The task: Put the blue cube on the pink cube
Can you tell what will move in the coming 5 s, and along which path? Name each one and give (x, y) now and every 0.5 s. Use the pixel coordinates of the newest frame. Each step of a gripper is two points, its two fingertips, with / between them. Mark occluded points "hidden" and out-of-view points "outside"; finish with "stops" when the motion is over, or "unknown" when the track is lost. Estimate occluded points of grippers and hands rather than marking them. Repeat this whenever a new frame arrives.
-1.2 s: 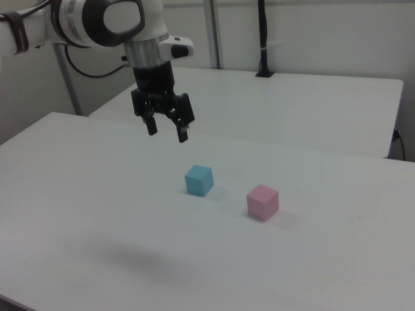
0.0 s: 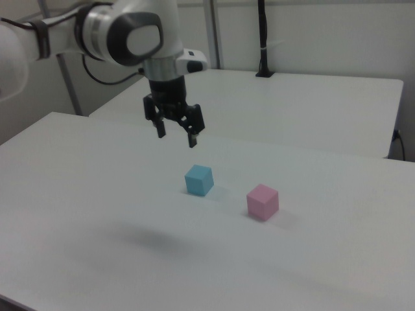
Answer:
blue cube: (199, 180) (199, 180) (199, 180) (199, 180) (198, 181) (206, 163) (241, 168) (261, 176) (261, 187) stops
gripper: (193, 145)/(164, 137) (224, 168)/(198, 161) (216, 181)/(191, 175) (207, 177)/(184, 170) (208, 186)/(188, 181) (213, 170)/(199, 167) (261, 162)/(244, 159) (271, 182)/(253, 179) (270, 193)/(253, 189) (271, 195)/(253, 189) (275, 195)/(247, 186)

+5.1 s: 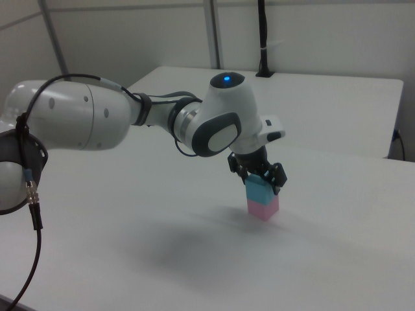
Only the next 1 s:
gripper: (276, 192)/(248, 184) (254, 155)/(224, 148) (184, 132)/(154, 126)

